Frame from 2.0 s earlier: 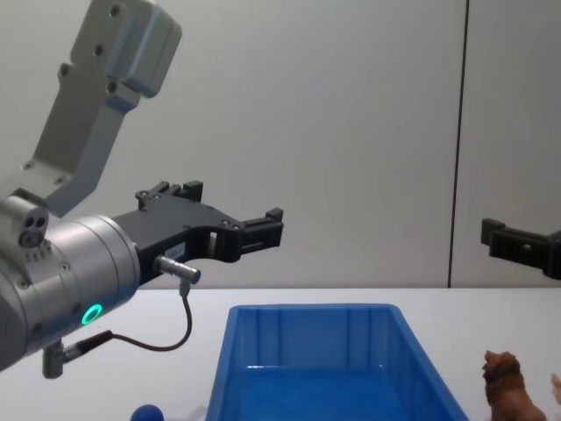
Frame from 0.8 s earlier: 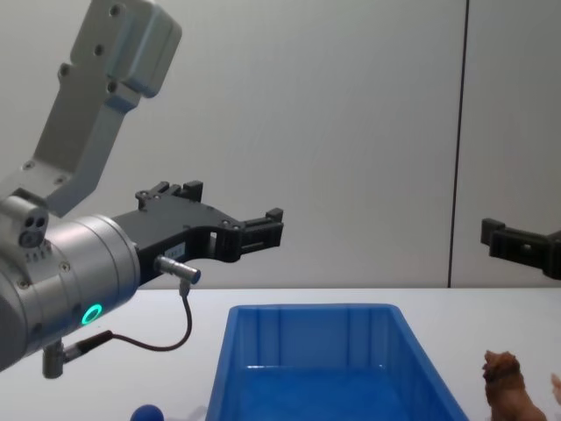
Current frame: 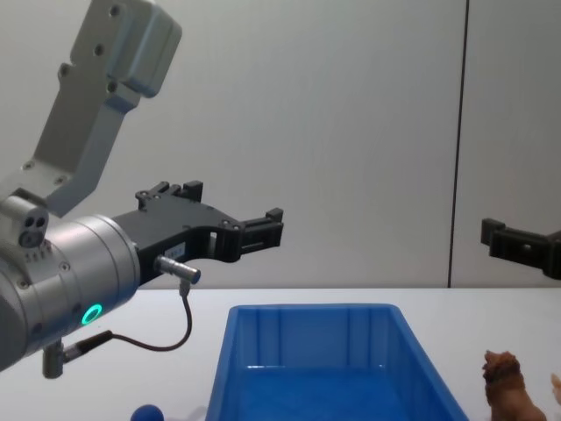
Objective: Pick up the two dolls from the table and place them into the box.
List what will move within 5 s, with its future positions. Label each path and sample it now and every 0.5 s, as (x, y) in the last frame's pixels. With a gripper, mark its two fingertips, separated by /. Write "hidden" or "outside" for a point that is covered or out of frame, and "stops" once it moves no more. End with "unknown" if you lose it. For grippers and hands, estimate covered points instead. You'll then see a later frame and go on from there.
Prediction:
pink toy pig: (558, 391) (558, 391) (558, 391) (558, 391) (558, 391) (558, 390) (546, 381) (494, 351) (441, 322) (393, 307) (362, 350)
robot's right gripper: (484, 234)/outside (498, 245)/outside (532, 285)/outside outside outside outside outside (549, 346)/outside (453, 312)/(480, 302) (373, 325)/(402, 314) (357, 327)/(417, 306)

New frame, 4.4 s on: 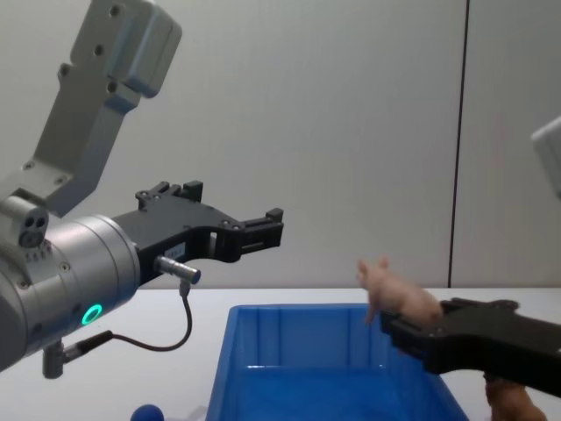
pink toy pig: (399, 298) (368, 341) (338, 385) (314, 419) stops
brown toy lion: (511, 393) (511, 393) (511, 393) (511, 393) (511, 393) (510, 391) (508, 389) (501, 319) (439, 269) (368, 375) (363, 393)
robot's right gripper: (384, 322)/(410, 312) (352, 328)/(407, 309) (399, 324)/(470, 302) (470, 349)/(549, 330) (492, 401)/outside outside outside (497, 363)/(517, 356) (435, 314)/(454, 308) (358, 315)/(391, 304) (362, 307)/(424, 289)

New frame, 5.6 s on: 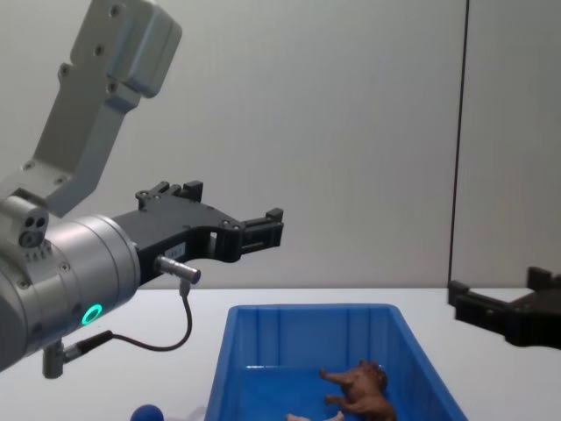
rounded blue toy: (147, 418) (147, 418) (147, 418) (147, 418) (147, 418) (146, 417) (143, 417) (146, 406) (153, 389) (197, 305) (238, 264)
robot's left gripper: (197, 194)/(271, 222) (189, 197)/(264, 223) (139, 228)/(216, 251) (108, 279)/(184, 303) (100, 337)/(172, 362) (103, 377)/(172, 403) (119, 405)/outside (130, 411)/(149, 418) (144, 370)/(157, 375) (187, 279)/(196, 283) (256, 215)/(287, 228)
robot's right gripper: (452, 295)/(527, 281) (481, 294)/(559, 281) (491, 293)/outside stops

